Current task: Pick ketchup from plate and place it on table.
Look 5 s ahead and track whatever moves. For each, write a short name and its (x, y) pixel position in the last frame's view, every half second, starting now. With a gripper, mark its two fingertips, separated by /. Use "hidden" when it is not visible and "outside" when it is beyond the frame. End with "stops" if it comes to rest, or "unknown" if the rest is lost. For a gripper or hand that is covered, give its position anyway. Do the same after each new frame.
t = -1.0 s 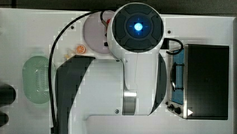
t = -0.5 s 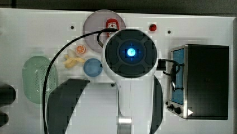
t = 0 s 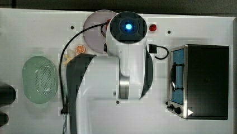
red ketchup bottle: (112, 29) (112, 29) hidden hidden hidden hidden hidden hidden hidden hidden (125, 69)
gripper: (129, 69)/(113, 54) (126, 63)/(111, 50) (124, 51)/(108, 43) (122, 47)/(106, 44) (125, 39)/(110, 38) (122, 36)/(108, 35) (118, 35)/(108, 34) (119, 37)/(107, 36) (129, 42)/(114, 40) (137, 65)/(123, 61) (132, 79)/(121, 75)

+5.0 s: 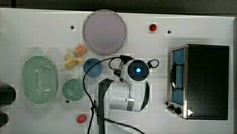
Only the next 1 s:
red ketchup bottle: (126, 68) (124, 70) (122, 72)
gripper: (132, 79)/(121, 75) (131, 80)/(121, 76) (133, 76)/(118, 71)

